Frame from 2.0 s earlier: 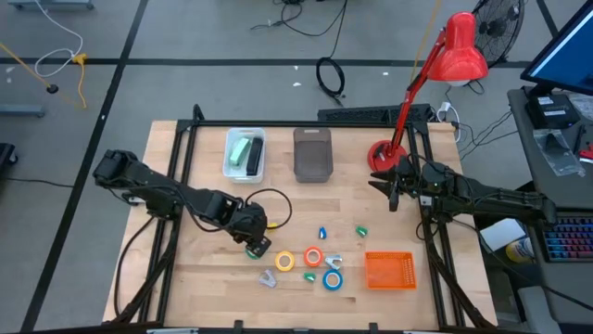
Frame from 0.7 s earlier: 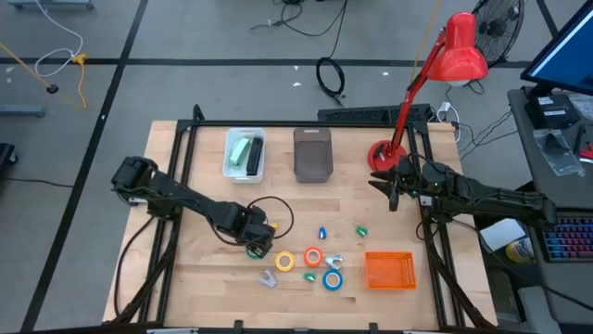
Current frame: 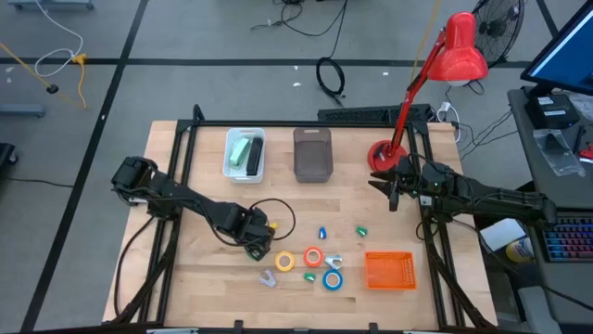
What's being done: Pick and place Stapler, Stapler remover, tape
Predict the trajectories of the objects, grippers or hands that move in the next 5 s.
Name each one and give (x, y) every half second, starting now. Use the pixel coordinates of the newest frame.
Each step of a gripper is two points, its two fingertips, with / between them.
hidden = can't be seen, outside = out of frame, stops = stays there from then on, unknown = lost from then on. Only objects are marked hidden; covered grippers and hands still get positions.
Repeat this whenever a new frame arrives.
green tape roll: (254, 250) (254, 250) (256, 250) (257, 246) (272, 215) (299, 177) (315, 158) (331, 140) stops
robot's left gripper: (247, 234)/(253, 242) (247, 235)/(253, 242) (249, 239)/(254, 246) (250, 241)/(251, 243) (269, 210)/(271, 210) (297, 169)/(299, 170) (313, 131)/(314, 132) (329, 134)/(331, 135) (330, 135)/(331, 136) (329, 137)/(331, 138) (325, 136)/(327, 137)
robot's right gripper: (369, 182)/(370, 176) (369, 182)/(370, 176) (369, 182)/(370, 176) (369, 182)/(370, 176) (368, 178)/(370, 172) (363, 179)/(362, 172) (345, 164)/(347, 156) (339, 152)/(346, 140) (336, 149)/(343, 138) (330, 149)/(337, 139) (331, 147)/(335, 142)

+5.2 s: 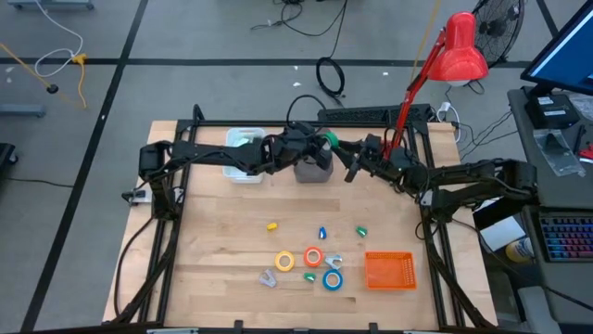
green tape roll: (329, 141) (329, 140) (328, 140) (328, 141) (324, 141) (311, 142) (309, 144) (309, 148) stops
robot's left gripper: (325, 136)/(327, 137) (326, 137)/(328, 138) (325, 138)/(330, 142) (316, 134)/(321, 139) (277, 125)/(283, 130) (246, 128)/(253, 133) (247, 145)/(253, 148) (255, 150)/(260, 152) (252, 147)/(257, 150) stops
robot's right gripper: (332, 146)/(335, 142) (333, 145)/(335, 142) (333, 145)/(334, 143) (334, 144)/(335, 141) (325, 146)/(326, 144) (311, 144)/(313, 142) (308, 149)/(311, 147) (309, 148)/(312, 147) (310, 153)/(313, 151) (306, 149)/(309, 147) (309, 154)/(313, 150)

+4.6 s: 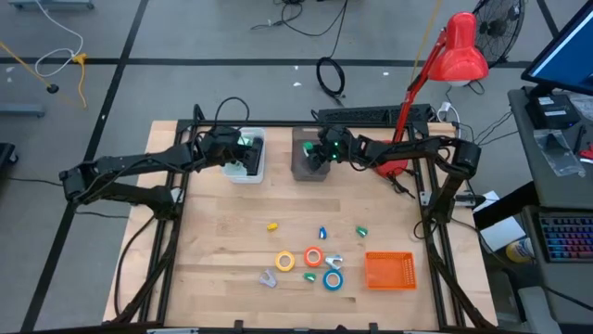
robot's left gripper: (252, 147)/(257, 150) (253, 146)/(258, 149) (254, 148)/(258, 150) (258, 154)/(262, 157) (260, 163)/(264, 167) (249, 185)/(253, 189) (240, 195)/(244, 200) (236, 197)/(239, 202) stops
robot's right gripper: (307, 151)/(311, 148) (308, 154)/(313, 150) (307, 149)/(312, 142) (325, 171)/(326, 165) (335, 208)/(334, 203) (341, 232)/(338, 226) (332, 234)/(332, 226) (355, 230)/(358, 217) (363, 239)/(367, 227) stops

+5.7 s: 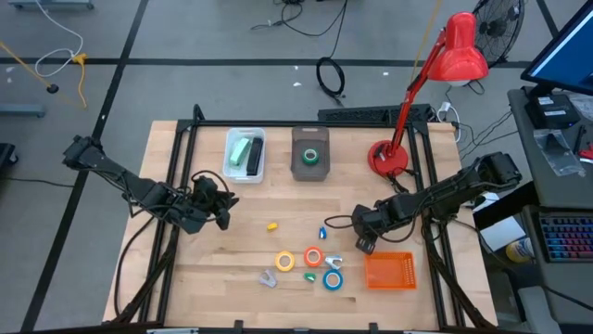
small green stapler: hidden (352, 233) (330, 219) (279, 177) (237, 142) stops
robot's left gripper: (236, 195)/(240, 199) (239, 195)/(243, 200) (242, 196)/(245, 201) (267, 192)/(270, 198) (255, 198)/(258, 202) (225, 168)/(229, 172) (223, 168)/(227, 172) (210, 163)/(213, 167) (199, 164)/(202, 168) (194, 166)/(196, 170) (196, 167)/(198, 171)
robot's right gripper: (362, 236)/(365, 231) (359, 236)/(360, 233) (336, 227)/(337, 225) (315, 197)/(315, 197) (324, 211)/(324, 211) (322, 210)/(322, 210) (322, 206)/(322, 206) (319, 195)/(319, 195) (320, 187)/(320, 187) stops

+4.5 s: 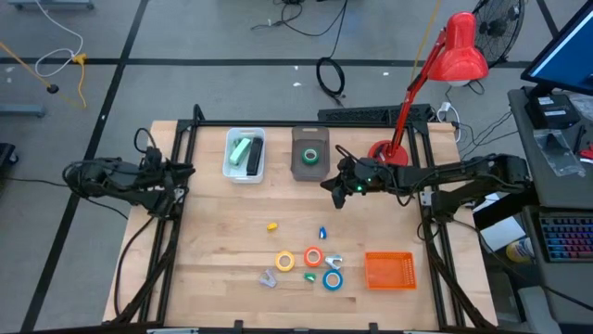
robot's right gripper: (321, 184)/(321, 184) (320, 188)/(320, 188) (324, 219)/(325, 216) (328, 234)/(328, 228) (322, 223)/(324, 219) (323, 223)/(327, 220) (321, 229)/(327, 226) (317, 222)/(324, 219) (313, 222)/(320, 219) stops

